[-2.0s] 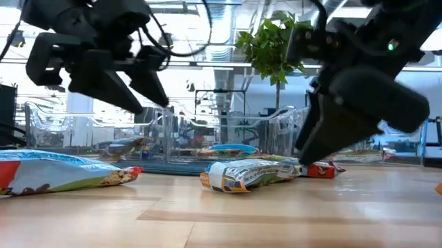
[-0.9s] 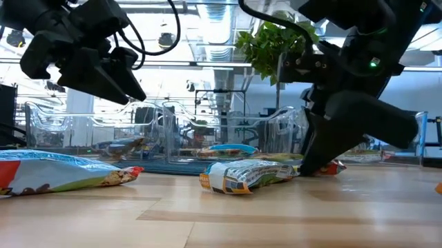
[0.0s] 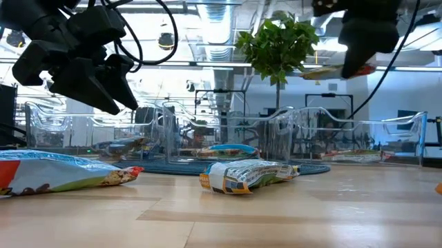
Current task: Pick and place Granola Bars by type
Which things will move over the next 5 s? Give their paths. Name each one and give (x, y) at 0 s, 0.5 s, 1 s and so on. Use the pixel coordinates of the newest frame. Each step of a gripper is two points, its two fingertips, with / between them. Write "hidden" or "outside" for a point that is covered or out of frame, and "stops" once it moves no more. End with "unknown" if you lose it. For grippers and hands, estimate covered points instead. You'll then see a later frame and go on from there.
red-ended granola bar: (337, 72) (355, 94) (346, 120) (349, 150) (351, 154) stops
orange and green granola bar: (441, 188) (441, 188) (441, 188) (441, 188) (441, 188) (441, 188) (441, 188) (439, 188) (425, 185) (384, 173) (363, 169)
robot's left gripper: (137, 108)/(119, 112) (137, 107)/(120, 111) (139, 105)/(122, 109) (145, 97)/(125, 99) (151, 101)/(118, 103) (151, 101)/(117, 103) (149, 104)/(115, 106) (149, 104)/(115, 107) (155, 105)/(124, 109) stops
robot's right gripper: (345, 76)/(345, 73) (365, 100)/(365, 96) (349, 118)/(350, 114) (343, 120)/(348, 108) (309, 82)/(304, 84) (280, 153)/(274, 145) (302, 127)/(286, 131) outside/(428, 128) outside (394, 186)/(377, 178) (335, 169)/(331, 165)

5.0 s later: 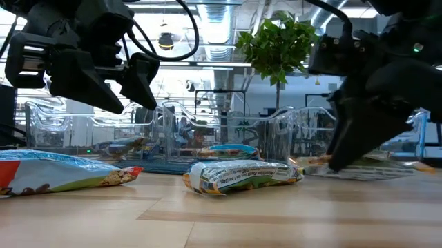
orange and green granola bar: (363, 169) (284, 131) (209, 122) (182, 157) (184, 157) (185, 156) (193, 147) (214, 112) (224, 106) (222, 125) (211, 133)
robot's left gripper: (155, 106)/(123, 110) (155, 106)/(123, 110) (154, 107)/(123, 111) (165, 107)/(138, 111) (197, 151)/(174, 156) (195, 164)/(180, 172) (198, 159)/(191, 163) (233, 111)/(231, 117) (221, 100)/(222, 106) (218, 99)/(222, 111) (213, 80)/(216, 96)
robot's right gripper: (335, 169)/(331, 165) (256, 122)/(255, 121) (213, 95)/(213, 96) (243, 127)/(240, 125) (290, 119)/(286, 116) (296, 112)/(291, 106) (295, 112)/(291, 106) (296, 113)/(292, 108) (296, 113)/(292, 108) (291, 112)/(288, 108) (287, 108)/(284, 105)

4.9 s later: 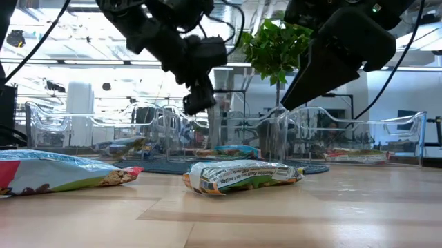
orange and green granola bar: (242, 177) (242, 177) (242, 177) (242, 177) (242, 177) (242, 177) (242, 177) (277, 174) (311, 172) (325, 171) (325, 171)
orange and green granola bar: (213, 129) (207, 149) stops
blue chocolate chip granola bar: (55, 173) (55, 173) (55, 173) (55, 173) (55, 173) (55, 173) (55, 173) (129, 169) (204, 164) (232, 163) (233, 159)
robot's left gripper: (211, 87)/(214, 103) (213, 53)/(216, 71) (164, 58)/(141, 62) (54, 132)/outside (10, 132)/outside outside outside (170, 160)/(169, 160) (200, 139)/(200, 139) (151, 91)/(151, 91) (134, 62)/(129, 62)
robot's right gripper: (287, 108)/(284, 105) (291, 110)/(286, 107) (291, 111)/(286, 107) (289, 110)/(285, 107) (289, 110)/(285, 107) (289, 110)/(285, 107) (289, 110)/(285, 107) (289, 110)/(285, 107) (270, 109)/(264, 104) (240, 152)/(230, 146) (238, 175)/(230, 167)

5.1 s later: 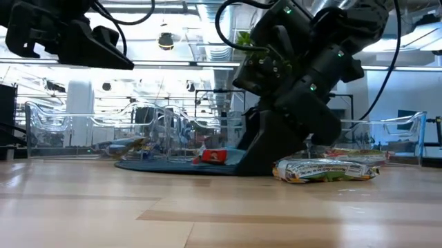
blue chocolate chip granola bar: (233, 158) (235, 153) (235, 156) (235, 161) (235, 161) (231, 154) (231, 153) (239, 129) (278, 85) (316, 76) (339, 98)
robot's left gripper: (133, 65)/(128, 65) (132, 71)/(127, 71) (131, 74)/(127, 75) (131, 74)/(127, 75) (129, 79)/(124, 80) (115, 103)/(110, 105) (126, 111)/(123, 113) (128, 100)/(123, 102) (128, 89)/(123, 91) stops
robot's right gripper: (239, 175)/(230, 168) (236, 172)/(233, 168) (244, 171)/(236, 171) (239, 168)/(232, 169) (237, 169)/(233, 168) (231, 163)/(228, 162) (230, 161)/(228, 161) (230, 140)/(227, 140) (265, 86)/(264, 86) (314, 80)/(314, 78) (331, 99)/(332, 97)

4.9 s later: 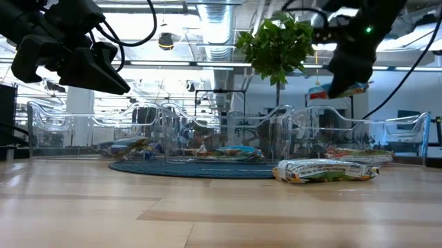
orange and green granola bar: (325, 171) (325, 171) (325, 171) (325, 171) (325, 171) (323, 170) (321, 170) (320, 166) (323, 163) (325, 161) (333, 159)
blue chocolate chip granola bar: (339, 90) (337, 131) (335, 156) stops
robot's left gripper: (129, 89)/(124, 91) (128, 91)/(124, 92) (133, 72)/(127, 70) (163, 53)/(155, 54) (208, 71)/(202, 71) (276, 107)/(271, 106) (324, 155)/(328, 164) (315, 158)/(322, 171) (307, 158)/(314, 176) (307, 157)/(313, 171) (308, 161)/(311, 168)
robot's right gripper: (329, 95)/(330, 93) (338, 113)/(342, 107) (323, 98)/(330, 88) (328, 69)/(327, 66) (335, 90)/(321, 81) (357, 85)/(348, 82) (363, 87)/(353, 83) stops

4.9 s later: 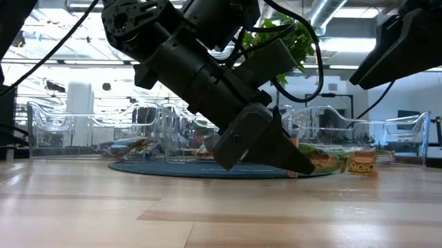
orange and green granola bar: (332, 160) (338, 157) (327, 133) (294, 115) (252, 108) (216, 107) (206, 125) (218, 130) (240, 143) stops
robot's left gripper: (308, 161)/(311, 168) (308, 156)/(311, 161) (300, 133)/(302, 137) (270, 113)/(271, 117) (228, 69)/(229, 73) (204, 101)/(204, 105) (204, 105)/(204, 110) (212, 85)/(212, 91) (206, 37)/(206, 41) outside outside
robot's right gripper: (363, 87)/(353, 83) (363, 87)/(353, 83) (363, 88)/(353, 83) (364, 89)/(353, 84) (364, 89)/(353, 84) (359, 90)/(350, 85) (351, 92)/(345, 87) (348, 93)/(343, 87) (330, 77)/(330, 72) (296, 48)/(303, 42) (282, 8)/(281, 12)

